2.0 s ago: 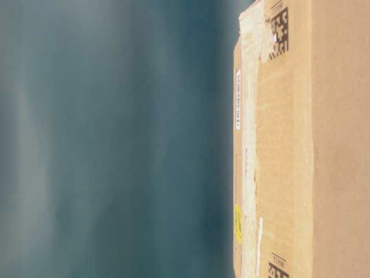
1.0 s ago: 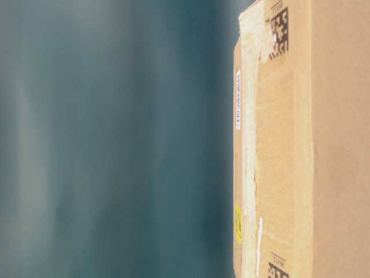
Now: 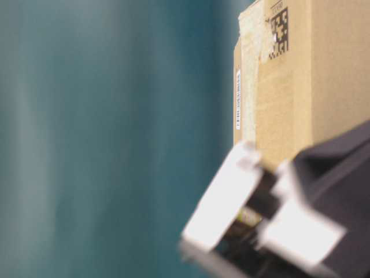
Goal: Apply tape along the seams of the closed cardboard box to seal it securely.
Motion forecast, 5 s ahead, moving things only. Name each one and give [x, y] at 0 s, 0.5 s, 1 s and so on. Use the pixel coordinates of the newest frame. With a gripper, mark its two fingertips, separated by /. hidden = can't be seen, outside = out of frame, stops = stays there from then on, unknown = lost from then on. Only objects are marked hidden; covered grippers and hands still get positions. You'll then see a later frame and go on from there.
brown tape strip: hidden hidden hidden hidden [280, 46] [201, 80] [193, 105] [218, 121] [236, 151] [244, 163] [245, 163]
left gripper: [369, 104]/[369, 116] outside outside [367, 44]/[369, 52] [231, 64]/[242, 71] [146, 108]/[158, 111] [145, 130]/[155, 133] [186, 156]/[194, 160] [223, 187]/[227, 191] [238, 200]/[241, 204] [240, 200]/[243, 204]

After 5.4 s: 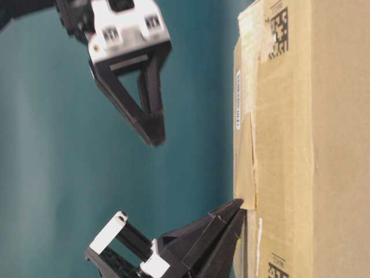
brown tape strip: [246, 163] [247, 163] [251, 161] [255, 159] [256, 159] [257, 160] [257, 161] [254, 161] [248, 162] [248, 162] [252, 162]
left gripper: [241, 200]/[244, 204] [243, 199]/[246, 203] [247, 197]/[250, 202] [251, 196]/[254, 200] [244, 189]/[256, 202] [226, 170]/[260, 207] [216, 176]/[254, 218] [187, 183]/[225, 215] [143, 175]/[166, 186] [185, 163]/[192, 166] [236, 170]/[241, 173]
right gripper: [161, 143]/[153, 145] [212, 162]/[203, 162] [250, 170]/[239, 169] [259, 164]/[246, 163] [261, 161]/[248, 161] [262, 160]/[249, 159] [262, 156]/[249, 155] [238, 140]/[227, 140] [183, 128]/[175, 130] [196, 153]/[190, 154] [238, 168]/[232, 169]

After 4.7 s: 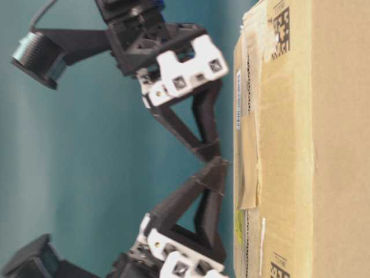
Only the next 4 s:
brown tape strip: [248, 162] [254, 162] [259, 161] [258, 161] [252, 162] [259, 161] [265, 161] [265, 162] [256, 162]
left gripper: [218, 158]/[225, 162] [248, 178]/[252, 180] [254, 186]/[258, 189] [252, 204]/[257, 207] [228, 171]/[236, 176] [257, 165]/[265, 170] [267, 182]/[276, 185] [264, 203]/[274, 206] [203, 225]/[211, 228]
right gripper: [219, 163]/[212, 163] [251, 171]/[246, 173] [260, 150]/[254, 151] [257, 114]/[252, 115] [218, 141]/[211, 143] [254, 165]/[247, 167] [271, 156]/[263, 158] [271, 127]/[263, 129] [182, 89]/[174, 89]

